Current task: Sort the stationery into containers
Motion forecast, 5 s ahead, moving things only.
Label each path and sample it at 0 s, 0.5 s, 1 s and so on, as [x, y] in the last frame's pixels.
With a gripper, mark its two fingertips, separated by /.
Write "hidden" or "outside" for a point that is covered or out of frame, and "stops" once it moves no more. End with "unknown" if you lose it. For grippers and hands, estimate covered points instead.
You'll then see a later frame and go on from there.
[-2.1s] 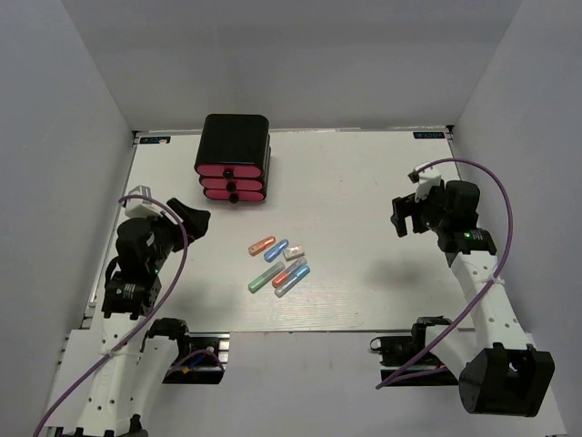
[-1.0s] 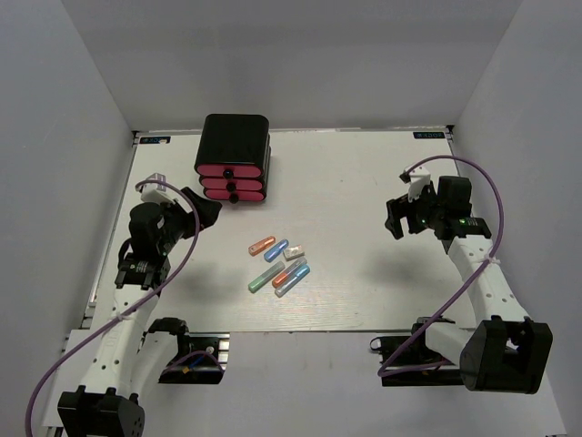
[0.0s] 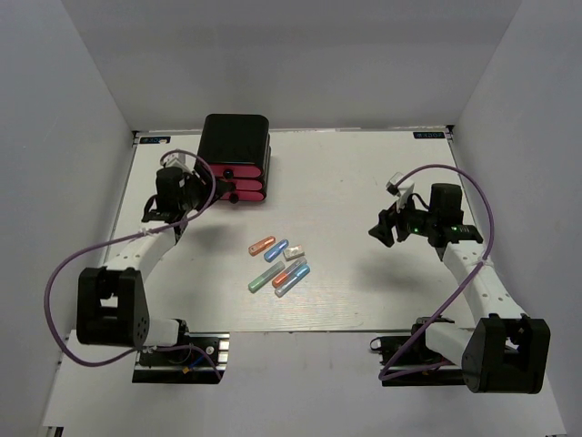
pink top drawer: [230, 157] [230, 157] [229, 165] [227, 180] [226, 188] [226, 188] [226, 189] [226, 190] [226, 190] [226, 188] [227, 180]
white eraser: [294, 252] [294, 252] [294, 252] [294, 252] [294, 252] [294, 252] [293, 252] [282, 226] [252, 201] [225, 201] [225, 192]
robot's left gripper: [217, 194]/[229, 185] [223, 177]/[232, 171] [225, 183]/[232, 179] [217, 208]/[233, 202] [208, 215]/[227, 210] [201, 233]/[219, 228] [203, 236]/[221, 229] [210, 245]/[225, 236] [213, 235]/[228, 226] [215, 227]/[229, 219] [216, 209]/[228, 203]
robot's right gripper: [369, 231]/[383, 217] [368, 229]/[381, 216] [365, 232]/[377, 216] [340, 240]/[340, 224] [299, 249]/[295, 237] [293, 255]/[289, 244] [291, 253]/[288, 244] [291, 240]/[288, 231] [239, 189]/[238, 178] [231, 187]/[233, 164] [281, 186]/[288, 164]

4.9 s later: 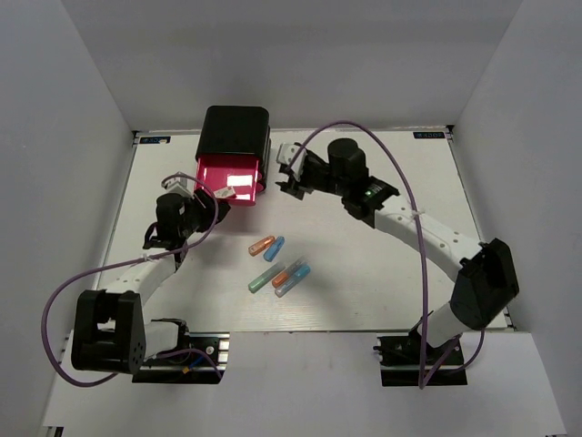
pink top drawer: [227, 180] [228, 177] [228, 177] [228, 177] [228, 177] [228, 175] [230, 163] [232, 146] [234, 140] stops
white eraser: [225, 192] [226, 189] [226, 189] [226, 189] [226, 189] [226, 188] [226, 173] [229, 157] hidden hidden hidden
robot's left gripper: [217, 212]/[228, 206] [218, 199]/[229, 193] [217, 200]/[229, 197] [217, 212]/[230, 208] [219, 207]/[232, 202] [224, 201]/[232, 198] [222, 181]/[229, 177] [228, 165]/[234, 160] [228, 160]/[238, 151] [229, 166]/[238, 160] [227, 169]/[240, 160]
robot's right gripper: [275, 182]/[282, 160] [296, 195]/[305, 174] [304, 197]/[313, 177] [307, 198]/[316, 179] [309, 202]/[319, 183] [310, 204]/[319, 184] [312, 204]/[321, 184] [316, 209]/[326, 189] [319, 211]/[328, 191] stops

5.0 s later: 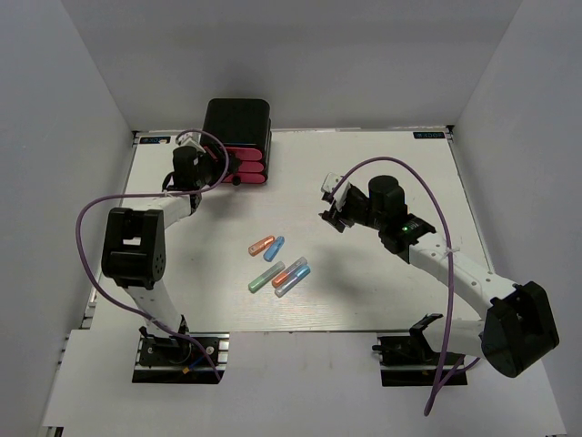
pink middle drawer: [235, 154] [235, 154] [235, 154] [235, 154] [235, 154] [237, 151] [237, 151] [237, 151] [237, 151] [237, 151] [237, 167]
robot's left gripper: [227, 170]/[240, 161] [225, 169]/[242, 157] [225, 168]/[242, 155] [227, 174]/[244, 163] [222, 182]/[238, 172] [217, 174]/[233, 162] [224, 170]/[234, 163] [228, 176]/[239, 168] [231, 173]/[241, 165] [235, 169]/[241, 165] [232, 187]/[241, 180]
robot's right gripper: [320, 213]/[329, 193] [320, 214]/[330, 195] [320, 215]/[330, 195] [321, 217]/[331, 197] [321, 217]/[331, 197] [322, 217]/[331, 198] [322, 220]/[332, 200] [323, 220]/[332, 200] [323, 219]/[333, 200] [323, 219]/[333, 200] [320, 240]/[325, 216]

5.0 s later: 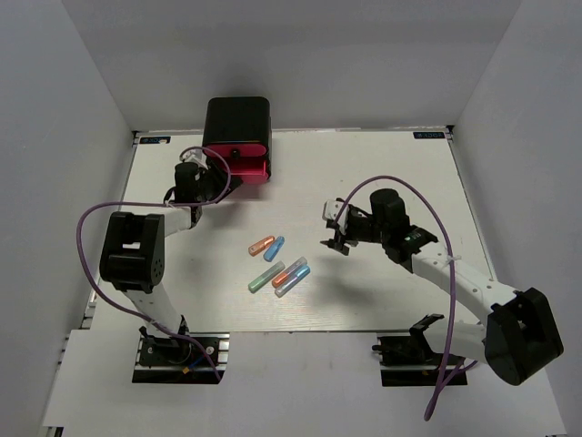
short blue correction tape: [274, 249] [274, 249] [274, 249] [274, 250] [274, 252] [274, 254] [281, 250] [277, 217] [255, 167] [247, 168] [240, 168]
robot's left gripper: [232, 187]/[241, 180] [226, 199]/[240, 190] [212, 225]/[229, 217] [206, 252]/[223, 241] [207, 256]/[224, 244] [214, 250]/[231, 241] [222, 248]/[239, 242] [224, 236]/[242, 233] [226, 237]/[243, 234] [225, 238]/[243, 236] [227, 234]/[244, 231]
robot's right gripper: [320, 241]/[325, 216] [307, 248]/[302, 232] [288, 253]/[280, 241] [277, 249]/[270, 240] [273, 255]/[266, 247] [279, 260]/[270, 253] [282, 260]/[278, 255] [284, 208]/[283, 200] [253, 170]/[254, 162] [244, 165]/[245, 156] [245, 169]/[247, 155]

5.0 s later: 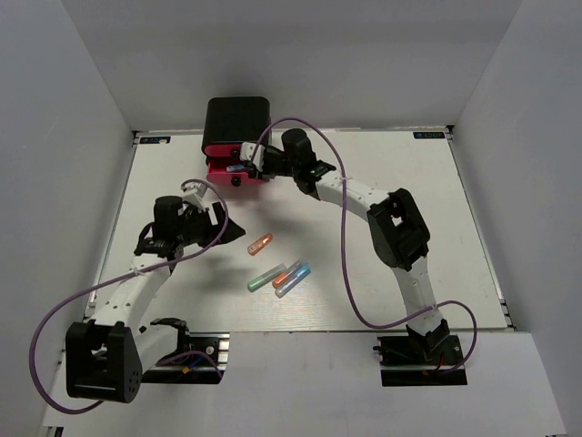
short orange correction tape: [260, 244] [260, 244] [260, 244] [263, 245] [263, 241] [263, 241] [264, 239] [265, 206] [266, 175] hidden hidden
robot's left gripper: [227, 234]/[244, 231] [252, 234]/[268, 236] [249, 235]/[265, 240] [260, 241]/[266, 243] [270, 214]/[271, 214] [257, 232]/[272, 238] [258, 242]/[267, 245] [259, 229]/[265, 232] [259, 176]/[266, 180] [251, 156]/[257, 160] [242, 155]/[248, 160]
robot's right gripper: [245, 169]/[247, 155] [297, 169]/[300, 165] [330, 196]/[333, 191] [333, 198]/[336, 194] [337, 204]/[340, 199] [340, 206]/[344, 202] stops

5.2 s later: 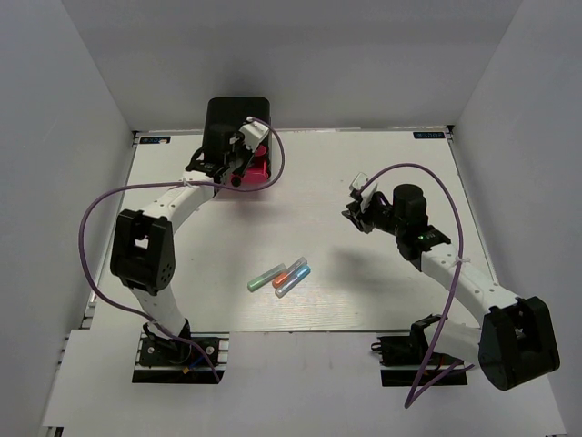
pink middle drawer: [237, 167] [235, 166] [233, 165] [230, 165] [230, 164] [230, 162] [231, 156] [233, 151] stops
robot's left gripper: [241, 155]/[247, 160] [239, 156]/[252, 165] [233, 148]/[258, 160] [230, 200]/[232, 200] [218, 202]/[224, 191] [224, 186]/[227, 178] [228, 177]/[232, 165] [229, 172]/[234, 159] [232, 173]/[237, 161] [232, 179]/[232, 177] [232, 175]/[232, 174]
robot's right gripper: [343, 211]/[346, 206] [342, 212]/[346, 206] [336, 220]/[350, 200] [333, 227]/[345, 208] stops

